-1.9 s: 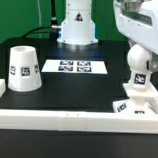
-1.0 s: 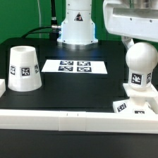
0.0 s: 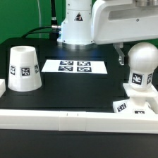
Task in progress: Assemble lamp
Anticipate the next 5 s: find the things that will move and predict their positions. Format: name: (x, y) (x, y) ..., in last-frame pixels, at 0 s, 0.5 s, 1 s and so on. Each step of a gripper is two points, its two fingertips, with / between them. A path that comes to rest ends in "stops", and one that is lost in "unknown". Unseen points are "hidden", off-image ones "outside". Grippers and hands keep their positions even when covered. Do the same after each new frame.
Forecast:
gripper: (128, 63)/outside (131, 66)/outside (135, 68)/(155, 59) (141, 71)/(145, 61) (147, 71)/(136, 60) (151, 70)/(137, 61) (149, 70)/(136, 61) (140, 69)/(139, 61) (133, 69)/(146, 62) (129, 67)/(150, 63) (126, 65)/(156, 65)

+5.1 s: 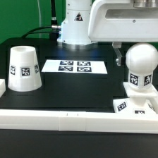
gripper: (126, 65)/(156, 65) (126, 64)/(157, 67) (129, 64)/(157, 69) (138, 65)/(157, 72) (140, 64)/(156, 73) (134, 62)/outside (128, 61)/outside (128, 64)/outside (129, 65)/outside (131, 67)/(155, 60) (139, 69)/(146, 60)

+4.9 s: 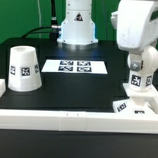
gripper: (137, 69)/(148, 59) (147, 72)/(142, 61) (155, 71)/(138, 60) (151, 71)/(135, 61) (146, 71)/(137, 62) (138, 69)/(145, 62) (134, 68)/(150, 63) (129, 67)/(156, 65) (126, 65)/(157, 67) (129, 63)/(157, 68) (130, 62)/(154, 69)

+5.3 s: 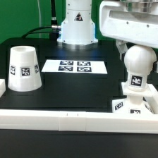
white lamp bulb: (139, 66) (141, 67) (142, 67) stops
gripper: (128, 62)/(155, 70) (130, 60)/outside (123, 54)/outside (122, 56)/(156, 54) (79, 49)/(109, 47) (80, 50)/(110, 48) (45, 41)/(72, 37) (40, 40)/(68, 37) (25, 44)/(52, 40) (23, 49)/(49, 45) (26, 54)/(47, 50)

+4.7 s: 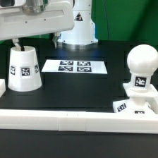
white square lamp base: (137, 104) (137, 104) (137, 104) (137, 104) (137, 104) (137, 104) (137, 104) (137, 104) (137, 104) (132, 101) (131, 101)
white conical lampshade: (24, 69) (25, 69) (28, 67) (54, 56) (67, 41) (74, 40) (104, 32) (134, 23) (143, 34) (137, 62) (135, 70)
gripper: (24, 52)/(50, 48) (30, 54)/(43, 52) (38, 53)/(39, 53) (64, 42)/(66, 42) (79, 25)/(81, 25) (80, 21)/(82, 21) outside outside outside outside (144, 30)/outside

